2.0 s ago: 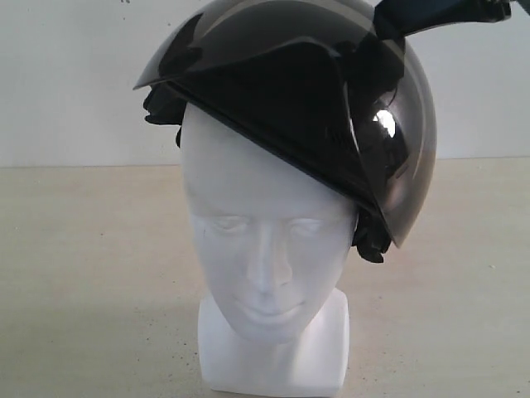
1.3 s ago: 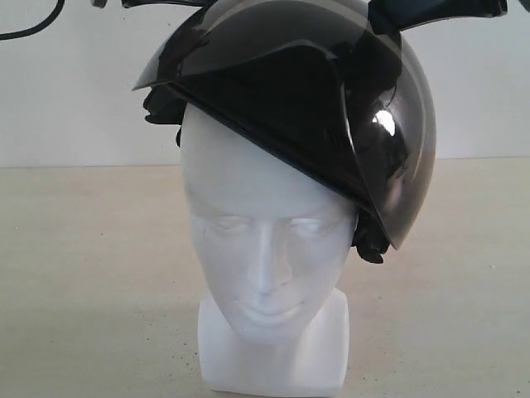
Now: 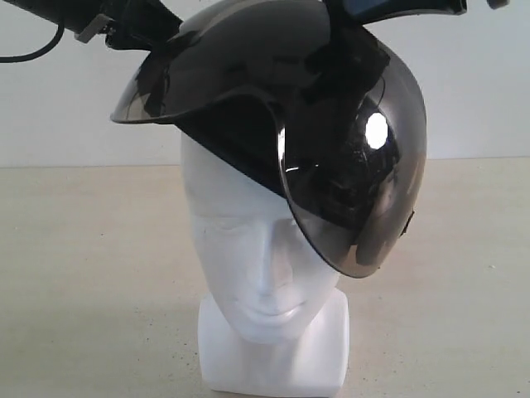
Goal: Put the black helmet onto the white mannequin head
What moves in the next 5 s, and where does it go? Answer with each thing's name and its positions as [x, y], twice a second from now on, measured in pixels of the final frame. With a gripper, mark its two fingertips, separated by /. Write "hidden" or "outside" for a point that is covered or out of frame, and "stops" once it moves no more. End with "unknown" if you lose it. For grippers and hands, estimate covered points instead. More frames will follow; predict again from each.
black helmet with tinted visor: [290, 119] [280, 133] [277, 135] [282, 152] [278, 155] [287, 156] [288, 161] stops
left gripper: [187, 50]/[190, 41] [169, 78]/[172, 69] [157, 93]/[161, 85] [157, 89]/[161, 79] [161, 56]/[167, 40] [182, 65]/[187, 48] [180, 93]/[186, 74] [172, 147]/[181, 127] [168, 244]/[178, 226] [141, 218]/[150, 196] [114, 206]/[123, 183]
right gripper: [336, 21]/[328, 3] [301, 27]/[293, 8] [298, 30]/[290, 10] [297, 55]/[290, 34] [297, 61]/[290, 40] [297, 64]/[290, 42] [295, 95]/[287, 73] [293, 131]/[284, 108] [298, 152]/[287, 129] [373, 93]/[366, 72] [428, 56]/[424, 38]

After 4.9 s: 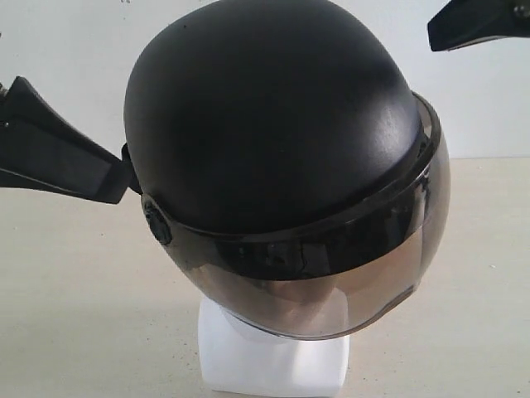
black helmet with tinted visor: [287, 163] [287, 163] [272, 163] [272, 165] [278, 166] [279, 166] [272, 166] [264, 167] [267, 167] [273, 167] [267, 167]
left gripper: [119, 197]/[128, 172] [92, 243]/[102, 224] [121, 207]/[123, 192] [122, 178]/[125, 162] [124, 176]/[129, 161] [124, 177]/[128, 162] [124, 158]/[128, 142] [125, 133]/[128, 118] [125, 124]/[129, 108] [126, 126]/[130, 109] [128, 128]/[132, 111]
right gripper: [433, 46]/[430, 27] [407, 96]/[403, 81] [412, 135]/[406, 119] [425, 177]/[420, 158] [437, 140]/[432, 124] [424, 126]/[417, 110] [418, 157]/[412, 140] [416, 196]/[410, 178] [419, 158]/[415, 139] [420, 91]/[419, 70] [401, 114]/[399, 92]

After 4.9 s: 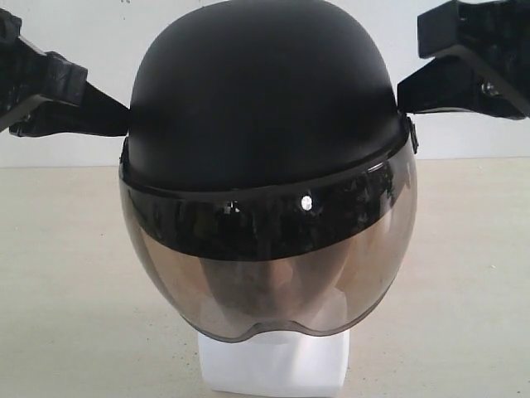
left gripper: [128, 131]/[131, 114] [131, 114]/[135, 99] [128, 117]/[132, 101] [127, 121]/[131, 104] [130, 127]/[134, 109] [132, 132]/[137, 113] [132, 146]/[137, 125] [134, 150]/[138, 129] [128, 163]/[133, 145] [120, 180]/[126, 164] [54, 167]/[61, 151]
right gripper: [401, 109]/[398, 87] [403, 134]/[401, 114] [407, 147]/[404, 127] [410, 158]/[407, 138] [411, 162]/[408, 141] [412, 161]/[409, 140] [413, 153]/[410, 130] [417, 135]/[416, 112] [420, 130]/[419, 107] [450, 94]/[451, 66] [493, 135]/[491, 107]

